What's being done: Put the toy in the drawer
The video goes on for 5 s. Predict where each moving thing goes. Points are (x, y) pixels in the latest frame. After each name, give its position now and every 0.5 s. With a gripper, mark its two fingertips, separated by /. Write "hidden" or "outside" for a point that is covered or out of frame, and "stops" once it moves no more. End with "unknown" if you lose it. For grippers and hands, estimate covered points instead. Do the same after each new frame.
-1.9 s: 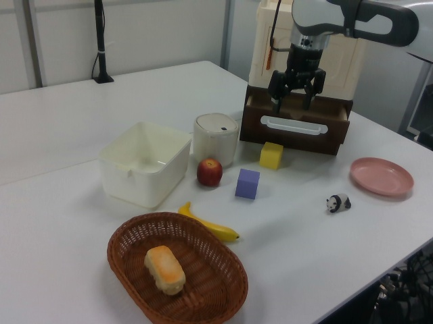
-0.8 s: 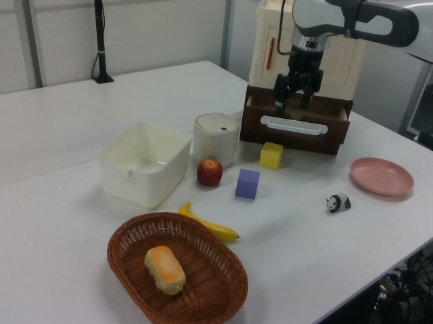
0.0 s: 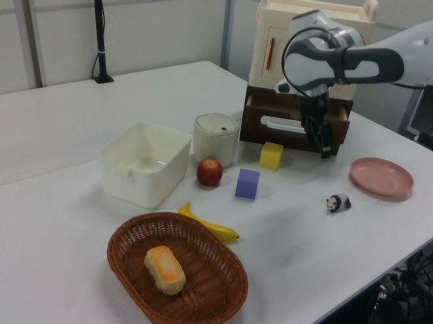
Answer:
panda toy: (338, 203) (338, 203) (338, 203) (338, 203) (338, 203) (338, 203) (338, 203) (338, 203) (337, 201) (336, 200) (331, 195)
gripper: (313, 145)/(326, 157) (323, 145)/(339, 159) (342, 154)/(360, 170) (335, 170)/(353, 186) (335, 176)/(351, 191) (331, 185)/(348, 200) (330, 188)/(347, 203) (332, 191)/(347, 204) (336, 195)/(343, 201) stops

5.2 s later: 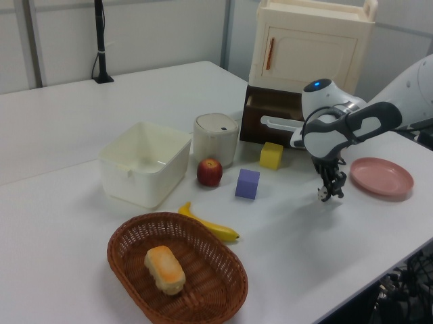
panda toy: (329, 192) (313, 170) (295, 145) (284, 117) (293, 102) (305, 96) (309, 102) (305, 118) stops
gripper: (329, 188)/(336, 194) (313, 165)/(317, 172) (299, 142)/(299, 149) (290, 116)/(288, 123) (300, 103)/(297, 108) (310, 96)/(307, 100) (323, 96)/(318, 100) (320, 97)/(314, 102) (314, 96)/(307, 104) (300, 88)/(285, 95) (283, 103)/(258, 107)

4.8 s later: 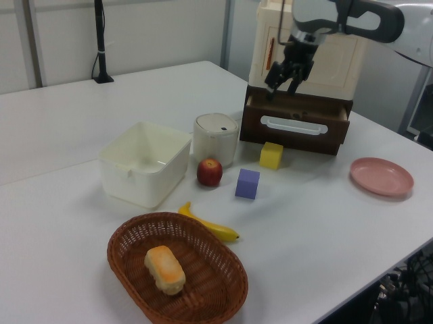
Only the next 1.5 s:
gripper: (289, 95)/(269, 100) (284, 110)/(257, 113) (298, 108)/(269, 110) (305, 106)/(276, 107)

